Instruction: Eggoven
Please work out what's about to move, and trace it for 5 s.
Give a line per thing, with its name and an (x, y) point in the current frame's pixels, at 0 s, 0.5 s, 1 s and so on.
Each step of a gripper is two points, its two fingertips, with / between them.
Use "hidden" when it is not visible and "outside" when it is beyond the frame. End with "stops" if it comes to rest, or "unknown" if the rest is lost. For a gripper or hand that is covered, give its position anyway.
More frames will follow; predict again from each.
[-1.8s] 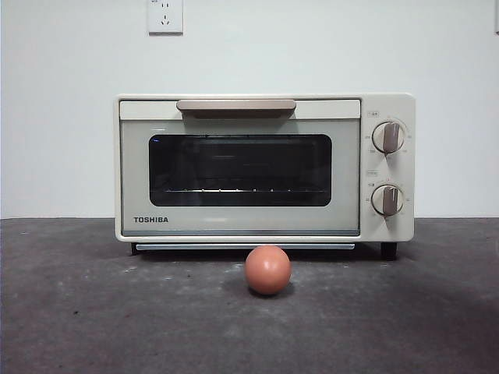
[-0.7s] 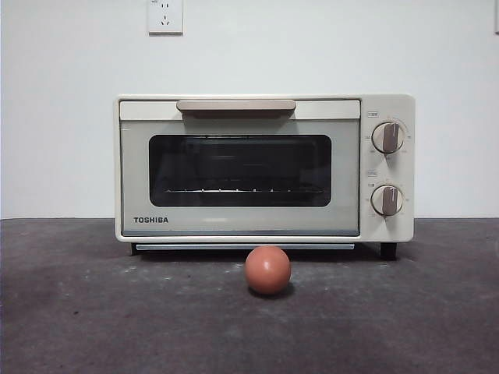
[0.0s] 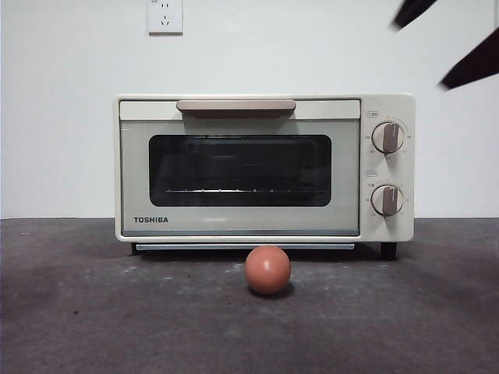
brown egg: (267, 270) (267, 270) (267, 270) (272, 265) (320, 124) hidden hidden hidden hidden hidden (351, 52)
oven door with glass window: (240, 168) (240, 168) (240, 168) (240, 168) (240, 168) (240, 168) (240, 168) (240, 168) (239, 173) (237, 212) (235, 252)
left gripper: outside outside outside outside (109, 16)/(113, 10) (161, 40)/(165, 35) (212, 79)/(215, 74) (233, 102)/(237, 98) (252, 122)/(258, 117) (244, 92)/(250, 86) (214, 19)/(219, 13)
right gripper: (395, 26)/(442, 87) (279, 189)/(338, 217) (236, 263)/(296, 277) (242, 268)/(294, 276) (291, 124)/(344, 136) outside outside outside outside outside (325, 52)/(375, 61)

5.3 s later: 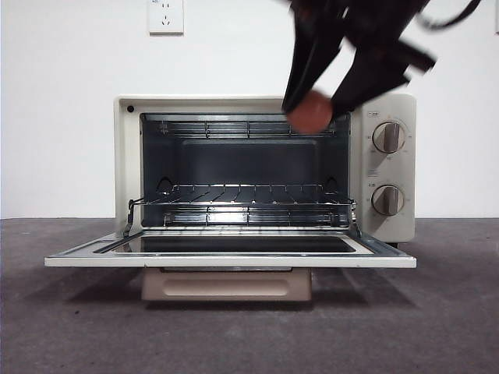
brown egg: (309, 111) (302, 169) (302, 179) (303, 183) (303, 183) (303, 183) (303, 183) (304, 176) (298, 171) stops
oven door with glass window: (235, 252) (235, 252) (235, 252) (235, 252) (235, 252) (235, 252) (235, 252) (236, 227) (240, 167) stops
left gripper: outside outside outside outside (26, 60)/(31, 53) (53, 182)/(58, 175) (84, 268)/(89, 262) (105, 254)/(109, 247) (136, 148)/(137, 142) (121, 94)/(123, 88) (76, 73)/(79, 65)
right gripper: (285, 110)/(332, 116) (283, 171)/(321, 176) (284, 182)/(321, 185) (282, 182)/(323, 187) (297, 121)/(342, 132) outside outside outside outside outside outside

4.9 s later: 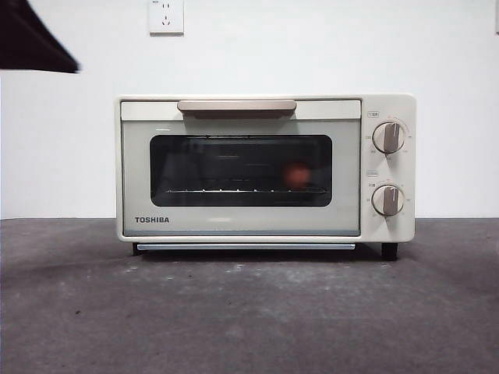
right gripper: outside (406, 32)/(412, 39) (416, 39)/(422, 46) (416, 39)/(422, 46) (416, 38)/(422, 45) (416, 38)/(422, 45) (416, 36)/(421, 44) (416, 35)/(422, 43) (416, 35)/(422, 43) outside outside

